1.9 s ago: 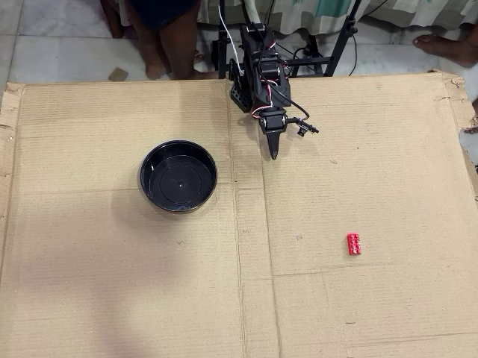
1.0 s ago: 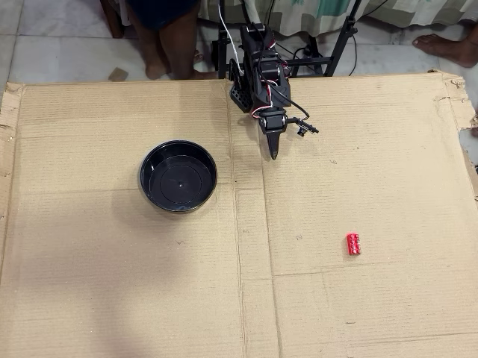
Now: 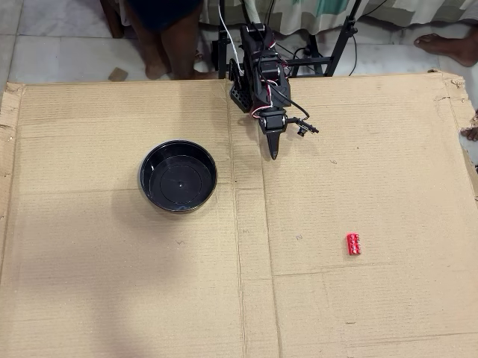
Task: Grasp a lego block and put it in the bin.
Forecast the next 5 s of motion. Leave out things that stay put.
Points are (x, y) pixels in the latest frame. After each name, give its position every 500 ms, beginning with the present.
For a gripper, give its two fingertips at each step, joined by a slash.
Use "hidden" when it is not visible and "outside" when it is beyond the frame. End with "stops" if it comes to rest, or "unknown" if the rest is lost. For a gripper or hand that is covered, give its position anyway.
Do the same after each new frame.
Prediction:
gripper: (273, 160)/(273, 160) (273, 160)/(273, 160) (273, 160)/(273, 160) (282, 159)/(282, 159) (293, 153)/(293, 154) (304, 150)/(304, 150) (322, 157)/(321, 157) (337, 175)/(330, 177) (353, 197)/(336, 203) (364, 217)/(348, 224) (370, 236)/(354, 242)

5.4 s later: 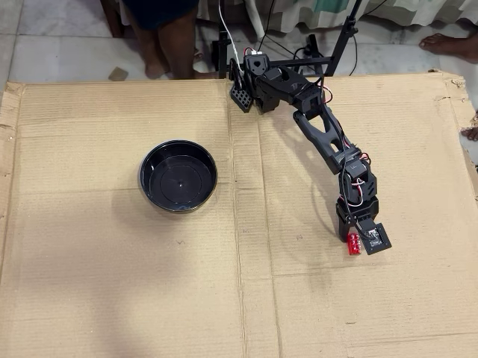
red lego block: (354, 244) (358, 245) (358, 244) (354, 240) (345, 235) (329, 228) (308, 219) (279, 204) (242, 182) (209, 164) (186, 155)
gripper: (364, 237)/(348, 243) (368, 246)/(353, 252) (368, 249)/(360, 252) (364, 249)/(357, 252) (356, 240)/(348, 242) (334, 238)/(326, 240) (317, 224)/(308, 225) (281, 213)/(272, 213) (246, 189)/(237, 188) (212, 174)/(203, 171) (183, 167)/(175, 162)

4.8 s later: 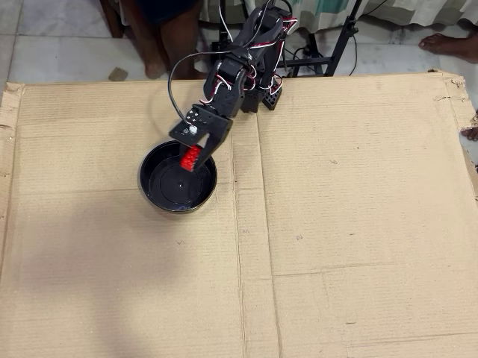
red lego block: (190, 157) (179, 152) (181, 187) stops
gripper: (193, 170)/(185, 166) (177, 163)/(169, 158) (177, 164)/(161, 153) (200, 176)/(182, 168) (243, 188)/(224, 185) (275, 176)/(257, 177) (273, 170)/(260, 172) (270, 169)/(265, 171) (267, 163)/(265, 168) stops

